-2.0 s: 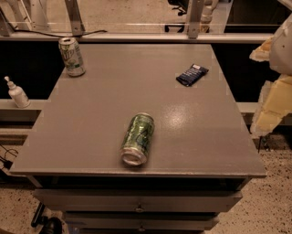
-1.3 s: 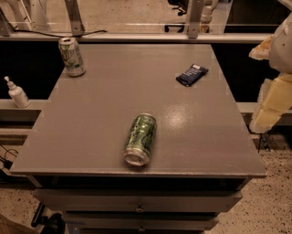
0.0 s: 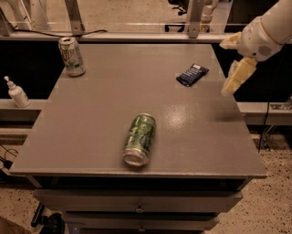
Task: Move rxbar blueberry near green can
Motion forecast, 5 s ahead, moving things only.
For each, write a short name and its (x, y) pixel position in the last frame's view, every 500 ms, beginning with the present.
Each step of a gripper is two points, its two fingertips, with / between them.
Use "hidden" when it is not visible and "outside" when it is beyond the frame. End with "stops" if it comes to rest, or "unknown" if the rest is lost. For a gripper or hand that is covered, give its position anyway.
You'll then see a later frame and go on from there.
dark blue RXBAR snack bar: (192, 75) (192, 75) (192, 75) (192, 75) (192, 75) (194, 77) (198, 80) (195, 77) (193, 79) (191, 81) (191, 82)
white robot gripper with yellow fingers: (221, 44)/(225, 94) (210, 50)/(214, 92) (200, 53)/(204, 91) (193, 56)/(195, 87) (188, 66)/(188, 84) (189, 69)/(191, 80) (193, 70)/(196, 75) (191, 67)/(194, 71) (189, 69)/(193, 74) (187, 72)/(191, 78) (192, 73)/(195, 83)

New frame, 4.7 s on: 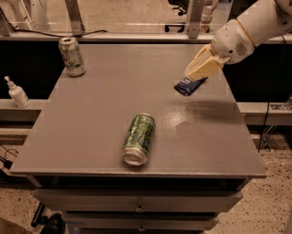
dark blue RXBAR snack bar: (191, 82) (191, 82) (191, 82) (191, 82) (191, 82) (191, 82) (191, 82) (189, 84) (181, 86) (183, 85) (187, 90)
white robot gripper with yellow fingers: (186, 73)/(190, 79) (194, 73)/(197, 85) (203, 72)/(204, 90) (209, 61)/(208, 93) (215, 51)/(212, 96) (212, 55)/(207, 96) (206, 61)/(200, 97) (197, 70)/(193, 96) (192, 80)/(193, 89) (194, 77)/(197, 83) (197, 77)/(201, 82)

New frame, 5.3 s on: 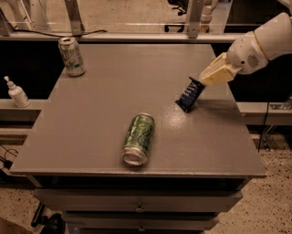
dark blue RXBAR snack bar: (190, 95) (188, 108) (184, 119) (180, 128) (177, 135) (174, 139) (172, 141) (170, 142) (169, 145) stops
white robot gripper with yellow fingers: (200, 78)/(203, 83) (197, 90)/(201, 96) (192, 100)/(196, 106) (188, 107)/(193, 114) (186, 112)/(190, 120) (183, 116)/(188, 124) (182, 117)/(187, 126) (181, 114)/(188, 132) (180, 101)/(198, 147) (192, 90)/(208, 144) (219, 70)/(225, 122)

